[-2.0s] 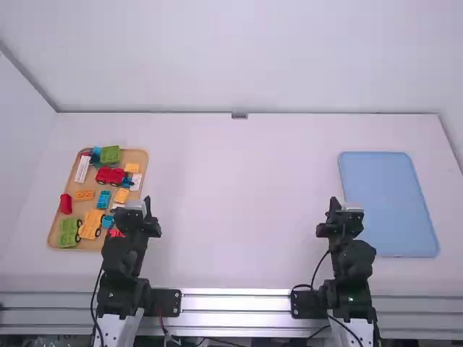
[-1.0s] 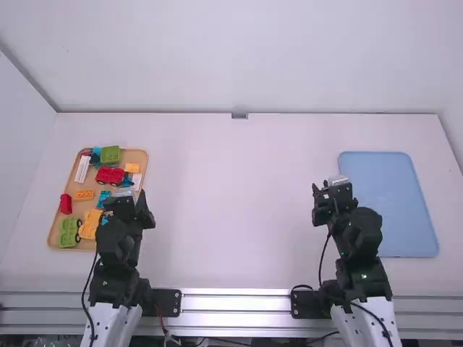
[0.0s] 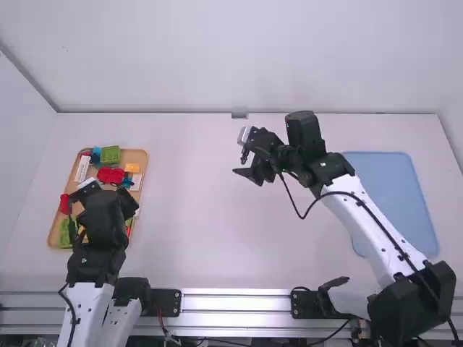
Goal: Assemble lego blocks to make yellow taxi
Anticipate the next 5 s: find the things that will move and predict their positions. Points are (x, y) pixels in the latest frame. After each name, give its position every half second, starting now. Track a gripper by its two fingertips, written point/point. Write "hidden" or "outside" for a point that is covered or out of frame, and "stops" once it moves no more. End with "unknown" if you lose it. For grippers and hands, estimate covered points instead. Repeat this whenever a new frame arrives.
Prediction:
yellow wheeled lego car base: (90, 224) hidden (90, 224) (90, 224) (90, 224) (90, 224) (90, 224) (90, 224) (90, 224) (104, 211) (126, 188)
robot's left gripper: (92, 207)/(119, 190) (59, 227)/(82, 197) (56, 230)/(83, 206) (70, 226)/(96, 222) (73, 223)/(94, 224) (78, 225)/(97, 226) (81, 226)/(101, 227) (82, 230)/(103, 231) (84, 228)/(104, 230) (87, 232)/(101, 232) (87, 206)/(103, 206)
robot's right gripper: (233, 170)/(242, 142) (210, 176)/(211, 141) (200, 175)/(201, 139) (205, 162)/(210, 128) (206, 162)/(212, 128) (206, 162)/(212, 128) (206, 162)/(212, 128) (209, 160)/(215, 126) (209, 160)/(216, 126) (209, 159)/(215, 125) (212, 156)/(220, 122)

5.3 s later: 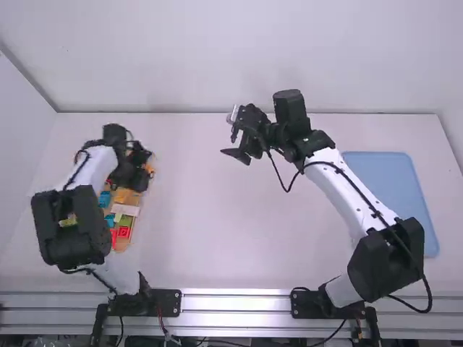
yellow wheeled lego car base: (140, 175) (181, 191) (222, 207) (232, 211) stops
robot's left gripper: (131, 182)/(145, 188) (213, 195)/(214, 211) (226, 200)/(226, 215) (225, 205)/(225, 220) (221, 192)/(222, 219) (148, 161)/(173, 176) (120, 181)/(149, 170) (96, 194)/(123, 175) (98, 184)/(128, 177) (112, 190)/(133, 194) (112, 192)/(127, 195)
robot's right gripper: (222, 150)/(231, 117) (241, 145)/(251, 115) (251, 149)/(259, 119) (249, 151)/(256, 121) (236, 154)/(241, 122) (219, 160)/(221, 125) (214, 160)/(218, 126) (216, 158)/(221, 125) (216, 158)/(221, 125) (215, 156)/(220, 122) (212, 155)/(218, 120)

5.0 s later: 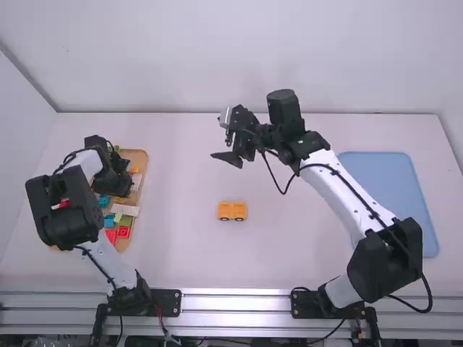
yellow curved lego block: (122, 196) hidden hidden (162, 155) (196, 152) (221, 150) (226, 149) (232, 146) (245, 148) (271, 177) hidden
robot's left gripper: (112, 192)/(127, 195) (115, 199)/(126, 200) (118, 200)/(124, 201) (117, 166)/(126, 168) (201, 153)/(206, 162) (229, 150)/(231, 158) (232, 151)/(234, 160) (231, 147)/(235, 160) (222, 147)/(236, 171) (207, 145)/(227, 164) (206, 147)/(226, 165)
robot's right gripper: (212, 155)/(218, 120) (210, 154)/(217, 120) (211, 155)/(218, 121) (227, 147)/(237, 117) (236, 160)/(234, 131) (238, 162)/(233, 136) (228, 156)/(224, 140) (227, 152)/(225, 144) (242, 139)/(245, 133) (265, 182)/(267, 175) (266, 209)/(266, 202)

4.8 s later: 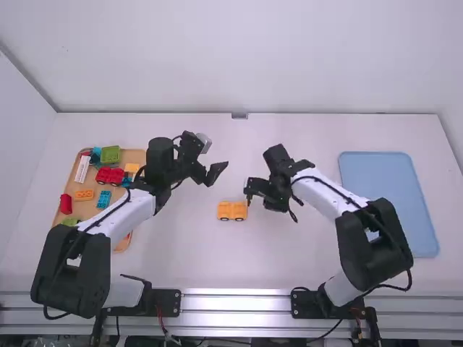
yellow curved lego block: hidden hidden hidden hidden hidden (263, 208) (263, 208) (265, 207) (263, 205) (253, 203) (244, 204)
robot's left gripper: (206, 145)/(227, 163) (206, 149)/(226, 167) (206, 153)/(225, 172) (208, 170)/(222, 193) (231, 192)/(226, 222) (234, 192)/(230, 222) (234, 193)/(230, 223) (233, 195)/(229, 224) (231, 195)/(229, 224) (234, 201)/(232, 224) (236, 206)/(235, 221)
robot's right gripper: (268, 204)/(269, 197) (265, 211)/(265, 204) (261, 219)/(262, 195) (267, 191)/(270, 161) (265, 205)/(271, 176) (259, 209)/(266, 183) (266, 217)/(266, 199) (263, 213)/(262, 205) (266, 210)/(265, 202) (250, 206)/(248, 198) (242, 207)/(242, 199)

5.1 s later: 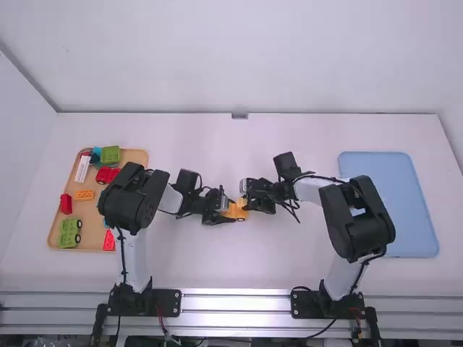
robot's right gripper: (243, 207)/(242, 199) (240, 210)/(240, 203) (241, 210)/(241, 202) (241, 213)/(241, 198) (251, 206)/(251, 203) (245, 210)/(245, 210) (241, 202)/(241, 202) (235, 207)/(235, 207) (250, 207)/(250, 207) (247, 205)/(247, 205) (236, 206)/(236, 206)

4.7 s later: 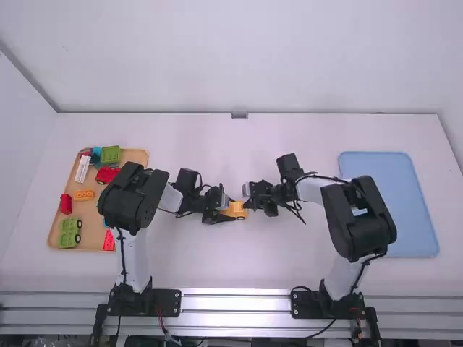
robot's left gripper: (235, 204)/(235, 219) (235, 204)/(235, 219) (236, 204)/(235, 219) (236, 200)/(235, 225) (224, 200)/(227, 226) (178, 173)/(199, 193) (136, 167)/(169, 169) (117, 177)/(151, 169) (99, 178)/(132, 165) (88, 191)/(115, 170) (114, 164)/(140, 148)
robot's right gripper: (243, 206)/(243, 206) (238, 207)/(238, 207) (240, 207)/(240, 199) (244, 205)/(244, 176) (244, 201)/(245, 173) (237, 201)/(238, 172) (227, 191)/(231, 163) (223, 176)/(230, 145) (218, 174)/(225, 142) (221, 169)/(231, 138) (232, 162)/(244, 132)

